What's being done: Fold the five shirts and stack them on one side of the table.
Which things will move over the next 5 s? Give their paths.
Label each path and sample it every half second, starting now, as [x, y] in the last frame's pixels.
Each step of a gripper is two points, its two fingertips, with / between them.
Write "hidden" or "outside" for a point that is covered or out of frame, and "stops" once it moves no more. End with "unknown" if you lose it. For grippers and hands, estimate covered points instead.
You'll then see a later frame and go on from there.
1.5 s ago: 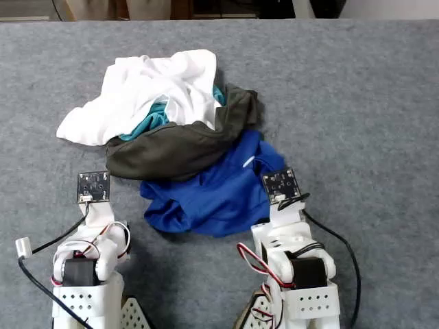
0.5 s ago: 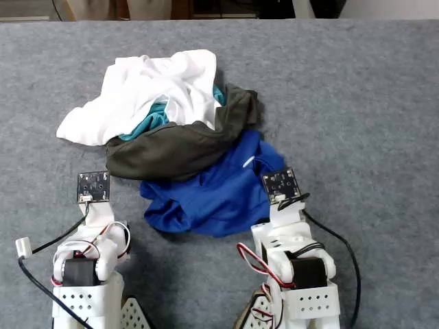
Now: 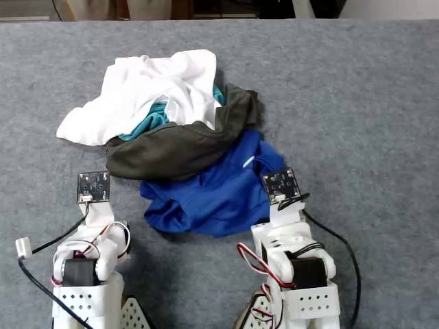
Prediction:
right gripper: [279, 208]/[273, 210] [279, 208]/[273, 210] [279, 208]/[273, 210] [279, 208]/[273, 210] [279, 208]/[273, 210] [279, 208]/[273, 210] [282, 196]/[276, 197] [286, 180]/[280, 182] [291, 165]/[285, 166] [274, 142]/[267, 146] [239, 138]/[228, 146]

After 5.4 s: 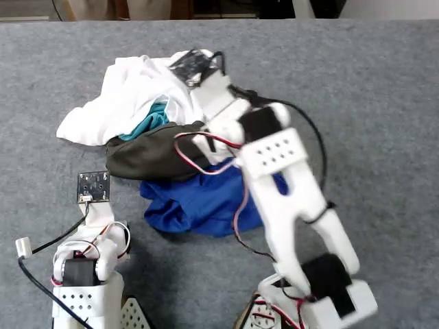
dark olive shirt: [185, 139] [185, 141] [193, 127] [270, 133] [314, 149] [311, 172] [310, 172] [310, 172] [310, 172] [300, 178] [300, 178]
blue shirt: [213, 190] [213, 190] [213, 190] [213, 190] [213, 190] [213, 190] [212, 190] [208, 189] [204, 188] [176, 134] [174, 130]
white shirt: [145, 96] [145, 96] [144, 93] [156, 95] [163, 97] stops
teal shirt: [168, 115] [168, 115] [174, 107] [196, 109] [209, 112] [211, 113] [211, 113] [211, 113] [211, 113] [211, 112] [209, 117]
left gripper: [103, 221]/[108, 221] [103, 221]/[108, 221] [103, 221]/[108, 221] [107, 221]/[112, 221] [111, 220]/[116, 220] [116, 212]/[126, 214] [128, 185]/[155, 190] [146, 181]/[163, 184] [164, 176]/[171, 177] [141, 104]/[147, 104] [158, 84]/[171, 77]
right gripper: [214, 132]/[200, 142] [195, 137]/[189, 142] [237, 101]/[231, 105] [361, 99]/[356, 98] [428, 121]/[424, 117] [411, 170]/[407, 166] [400, 180]/[396, 175] stops

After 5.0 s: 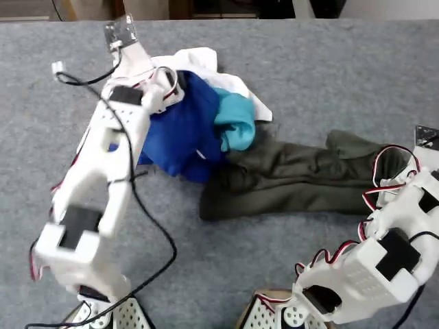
blue shirt: [174, 130] [175, 136] [153, 143] [111, 157] [83, 163] [121, 141] [108, 143] [63, 168] [23, 186] [37, 157] [41, 147]
white shirt: [163, 97] [163, 98] [158, 92] [151, 93] [144, 100] [141, 105] [135, 106] [99, 113] [66, 119] [73, 115] [75, 113]
teal shirt: [209, 117] [207, 118] [191, 119] [177, 129] [170, 143] [169, 145] [163, 147] [129, 153] [97, 158] stops
left gripper: [158, 84]/[171, 77] [155, 97]/[169, 93] [121, 102]/[131, 100] [62, 127]/[68, 124] [45, 144]/[59, 139] [150, 105]/[187, 100] [137, 125]/[150, 124] [68, 151]/[75, 149] [23, 166]/[33, 163] [133, 126]/[161, 127] [168, 117]/[193, 121]

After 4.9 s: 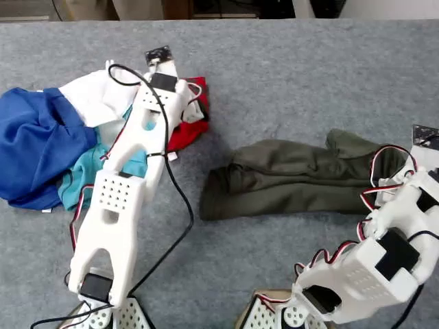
dark olive shirt: [300, 178] [300, 178] [300, 178] [300, 178] [300, 178] [300, 178] [300, 177] [294, 176] [272, 162] [260, 144] [288, 166]
blue shirt: [41, 147] [41, 147] [41, 150] [40, 152] [39, 153] [37, 154] [30, 155] [11, 154] stops
white shirt: [75, 113] [74, 113] [69, 116] [64, 119] [62, 120] [60, 120] [53, 121] [33, 124] stops
teal shirt: [99, 159] [99, 159] [103, 157] [106, 154] [105, 153] [103, 152] [92, 152] [54, 161] [54, 170] [52, 175] [52, 175]
red shirt: [169, 117] [158, 119] [115, 119] [72, 118] [58, 119] [52, 121] [39, 123] [11, 130] [13, 134] [18, 133] [23, 133]
left gripper: [171, 119]/[200, 123] [156, 112]/[162, 112] [94, 133]/[105, 131] [32, 153]/[47, 150] [38, 156]/[58, 150] [61, 153]/[87, 145] [70, 156]/[101, 148] [36, 177]/[70, 172] [63, 177]/[97, 168] [86, 170]/[124, 170] [142, 157]/[175, 163]
right gripper: [397, 179]/[393, 175] [397, 179]/[393, 175] [397, 179]/[393, 175] [397, 179]/[393, 175] [397, 179]/[393, 175] [397, 179]/[393, 175] [395, 177]/[391, 173] [372, 157]/[367, 155] [307, 94]/[302, 96] [314, 83]/[309, 84] [369, 153]/[363, 151]

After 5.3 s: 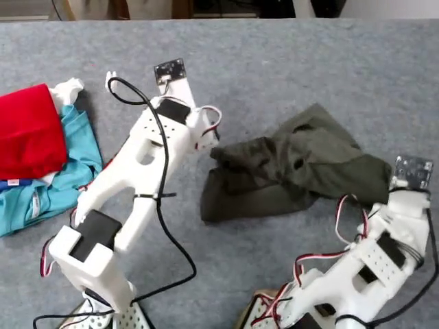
dark olive shirt: [294, 170] [293, 170] [293, 171] [293, 171] [293, 171] [293, 171] [292, 170] [290, 169] [287, 168] [283, 166] [279, 165]
left gripper: [189, 141]/[215, 147] [195, 147]/[216, 154] [204, 154]/[220, 162] [213, 158]/[226, 165] [216, 156]/[226, 162] [217, 152]/[224, 155] [212, 151]/[217, 153] [200, 145]/[205, 147] [190, 132]/[195, 133] [180, 116]/[185, 117] [170, 101]/[175, 101]
right gripper: [388, 193]/[382, 191] [382, 200]/[377, 197] [379, 204]/[374, 201] [379, 204]/[374, 201] [379, 204]/[374, 201] [379, 204]/[374, 201] [379, 204]/[374, 201] [379, 204]/[374, 201] [384, 203]/[376, 199] [390, 202]/[378, 196] [397, 200]/[381, 194]

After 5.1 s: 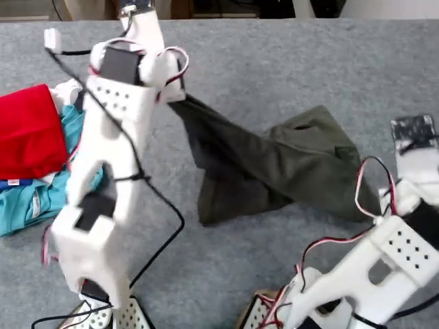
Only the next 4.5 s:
dark olive shirt: [278, 164] [274, 172] [269, 179] [266, 185] [266, 185] [266, 185] [266, 185] [267, 184] [269, 181] [288, 147]
left gripper: [168, 98]/[174, 98] [155, 136]/[161, 136] [142, 174]/[148, 174] [132, 204]/[137, 205] [132, 204]/[137, 205] [132, 204]/[137, 205] [132, 204]/[137, 205] [132, 204]/[137, 205] [131, 205]/[136, 206] [121, 136]/[128, 136]
right gripper: [398, 200]/[381, 193] [364, 173]/[347, 170] [330, 145]/[313, 146] [304, 124]/[286, 128] [305, 129]/[289, 131] [307, 133]/[292, 135] [303, 136]/[293, 137] [303, 135]/[297, 136] [315, 119]/[309, 120] [370, 77]/[364, 76]

